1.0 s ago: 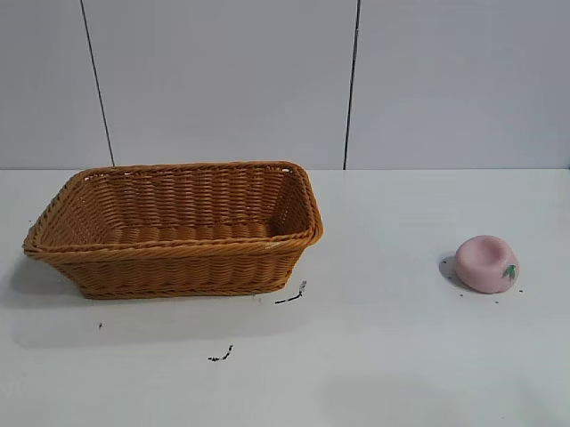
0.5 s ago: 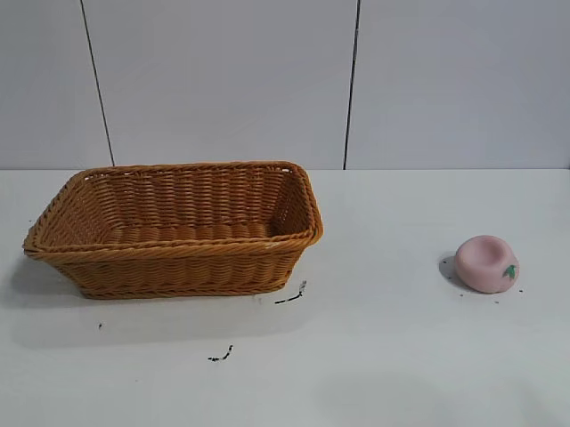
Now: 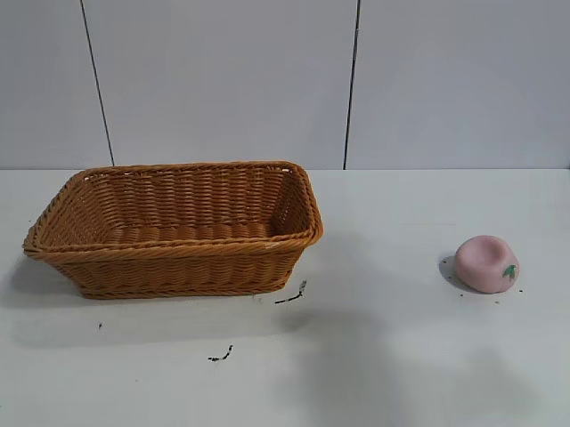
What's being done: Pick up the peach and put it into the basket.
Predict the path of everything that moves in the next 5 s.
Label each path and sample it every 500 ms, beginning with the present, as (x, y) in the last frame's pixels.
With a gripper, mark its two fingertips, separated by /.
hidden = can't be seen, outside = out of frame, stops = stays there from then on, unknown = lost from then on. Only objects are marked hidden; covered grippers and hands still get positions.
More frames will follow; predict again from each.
pink peach: (486, 264) (486, 264) (486, 264) (486, 264) (487, 254) (500, 183) (425, 82) (269, 71) (226, 186) (224, 215) (224, 224)
black gripper: outside (529, 147)/(568, 142) (453, 224)/(538, 217) (446, 275)/(523, 267) (468, 261)/(513, 252) (496, 188)/(522, 172) (422, 88)/(451, 68) (266, 77)/(291, 57) (220, 195)/(246, 177) (199, 202)/(249, 184) (211, 124)/(286, 111)

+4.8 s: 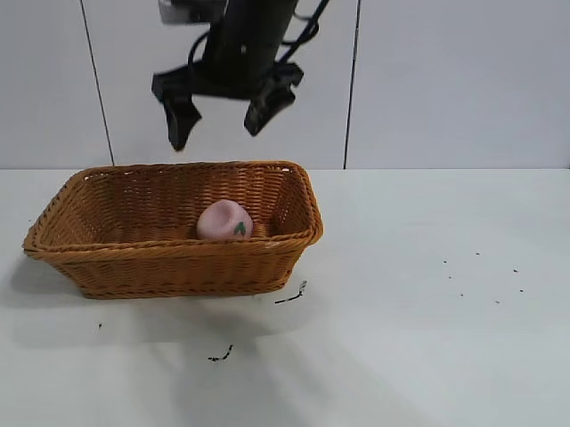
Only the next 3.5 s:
black gripper: (177, 150)/(253, 134) (282, 70)/(356, 63) (383, 63)/(457, 61) outside outside outside outside outside

